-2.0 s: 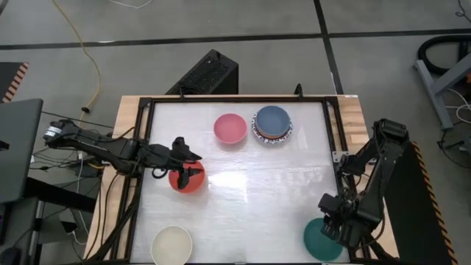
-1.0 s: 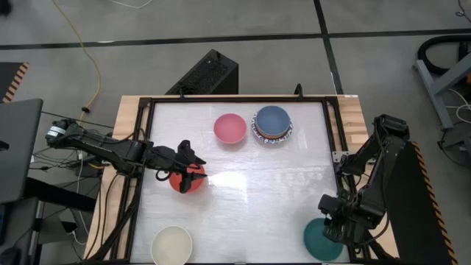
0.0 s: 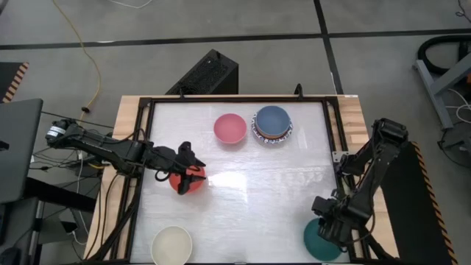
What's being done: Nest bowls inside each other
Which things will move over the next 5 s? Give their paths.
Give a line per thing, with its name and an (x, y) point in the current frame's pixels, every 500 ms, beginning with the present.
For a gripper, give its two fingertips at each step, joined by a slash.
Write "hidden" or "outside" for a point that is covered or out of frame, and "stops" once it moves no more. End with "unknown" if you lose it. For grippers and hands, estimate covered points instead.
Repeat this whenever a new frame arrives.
teal bowl: (323, 239) (315, 233) (275, 199) (275, 156) (275, 113) (273, 116) (272, 119) stops
robot's left gripper: (206, 166)/(206, 177) (206, 166)/(206, 178) (205, 167)/(205, 178) (204, 167)/(204, 178) (204, 165)/(205, 177) (204, 165)/(205, 176) (204, 165)/(205, 176) (204, 163)/(205, 175) (201, 159)/(201, 171) (195, 154)/(194, 167) (194, 154)/(193, 166)
robot's right gripper: (323, 223)/(326, 213) (322, 216)/(322, 215) (287, 189)/(287, 189) (279, 130)/(280, 130) (287, 108)/(288, 107) (287, 111)/(288, 111) (281, 115)/(283, 114) (280, 108)/(285, 106) (245, 131)/(246, 124) (231, 144)/(232, 137) (234, 142)/(235, 135)

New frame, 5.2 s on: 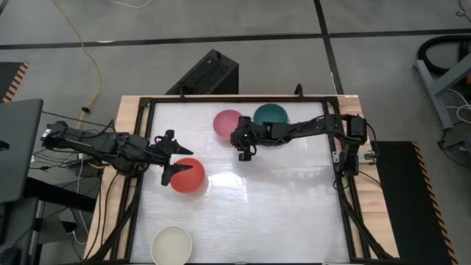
pink bowl: (229, 124) (229, 124) (231, 123) (235, 117) (238, 114) (271, 112) (273, 116) (272, 119) stops
robot's left gripper: (194, 154)/(193, 166) (194, 154)/(193, 166) (193, 154)/(193, 166) (193, 154)/(193, 166) (192, 155)/(192, 166) (192, 155)/(192, 167) (193, 155)/(193, 166) (193, 154)/(193, 166) (183, 154)/(187, 164) stops
robot's right gripper: (232, 142)/(232, 135) (233, 140)/(233, 132) (234, 141)/(234, 134) (232, 136)/(232, 135) (235, 132)/(235, 131) (273, 129)/(273, 129) (269, 134)/(269, 134) (266, 137)/(268, 128) (266, 134)/(268, 123) (265, 144)/(266, 133) (264, 146)/(265, 135)

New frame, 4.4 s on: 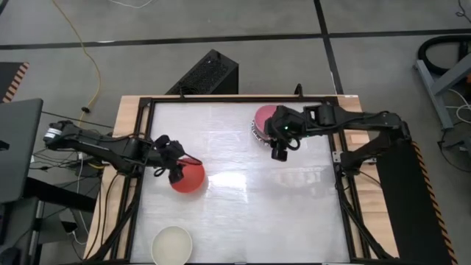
red bowl: (187, 176) (186, 175) (185, 173) (185, 172) (198, 161) (212, 139) (211, 132) (215, 136) (218, 139) (219, 139) (223, 149)
robot's left gripper: (183, 154)/(187, 165) (182, 151)/(185, 161) (182, 154)/(184, 164) (181, 160)/(182, 162) (192, 151)/(192, 151) (203, 126)/(203, 126) (197, 120)/(197, 120) (205, 124)/(205, 124) (206, 124)/(206, 124) (208, 125)/(208, 125) (209, 127)/(214, 137)
robot's right gripper: (265, 142)/(266, 131) (264, 146)/(265, 135) (264, 147)/(265, 135) (264, 154)/(264, 143) (261, 164)/(262, 152) (242, 161)/(247, 154) (228, 155)/(234, 147) (223, 144)/(229, 137) (229, 136)/(235, 129) (233, 132)/(234, 131) (232, 137)/(233, 137)

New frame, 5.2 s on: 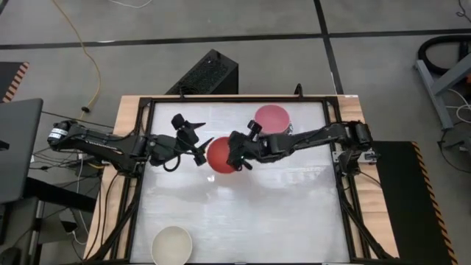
red bowl: (224, 155) (247, 133) (270, 111) (273, 115) stops
cream bowl: (171, 246) (171, 246) (171, 246) (171, 246) (171, 246) (171, 246) (171, 246) (171, 246) (170, 245) (170, 234) (191, 205)
robot's left gripper: (206, 123)/(214, 136) (192, 128)/(197, 144) (191, 147)/(191, 162) (190, 151)/(189, 166) (185, 175)/(182, 189) (185, 180)/(182, 195) (178, 177)/(177, 191) (173, 203)/(172, 216) (172, 218)/(171, 232) (168, 225)/(168, 229) (191, 186)/(191, 186)
robot's right gripper: (233, 137)/(233, 137) (277, 95)/(277, 95) (280, 102)/(280, 102) (281, 109)/(284, 108) (275, 100)/(282, 96) (276, 113)/(279, 111) (275, 108)/(277, 105) (281, 107)/(284, 104) (282, 107)/(284, 105) (281, 110)/(284, 107) (279, 111)/(282, 108)

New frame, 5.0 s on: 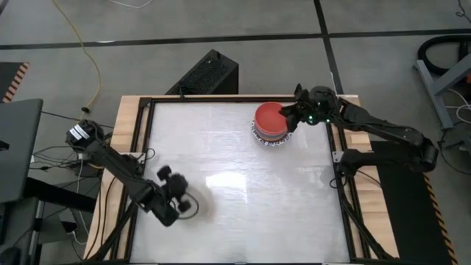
cream bowl: (191, 205) (213, 171) (235, 137) (235, 123) (234, 111) (233, 105) (232, 99) (241, 95) (276, 78) (303, 88) (311, 99)
robot's left gripper: (191, 186)/(191, 186) (200, 142)/(200, 142) (222, 122)/(222, 122) (224, 105)/(224, 105) (223, 98)/(223, 98) (221, 96)/(221, 96) (222, 98)/(223, 99) (224, 105)/(232, 115) (228, 119)/(235, 134) (233, 141)/(237, 157) (234, 165)/(232, 181)
robot's right gripper: (279, 111)/(282, 108) (271, 112)/(273, 108) (275, 121)/(278, 116) (261, 129)/(265, 124) (249, 128)/(254, 124) (248, 116)/(253, 112) (252, 108)/(252, 108) (257, 104)/(257, 104) (298, 82)/(298, 82) (333, 78)/(333, 78) (334, 106)/(334, 106)

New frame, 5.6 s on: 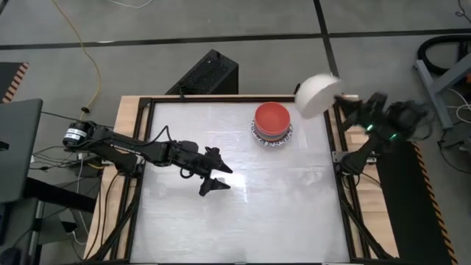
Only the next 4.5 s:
cream bowl: (319, 96) (334, 213) (249, 168) (269, 121) (273, 112) stops
robot's left gripper: (233, 173)/(230, 187) (228, 179)/(225, 193) (227, 184)/(223, 199) (225, 190)/(220, 204) (224, 190)/(220, 204) (223, 189)/(219, 203) (223, 185)/(220, 200) (203, 149)/(200, 168) (178, 138)/(173, 157) (173, 145)/(166, 163)
robot's right gripper: (334, 99)/(334, 99) (326, 184)/(326, 184) (268, 160)/(268, 160) (286, 114)/(286, 114) (286, 110)/(286, 110) (288, 114)/(289, 114) (286, 111)/(291, 110) (299, 108)/(301, 103) (303, 146)/(298, 138) (301, 168)/(296, 159)

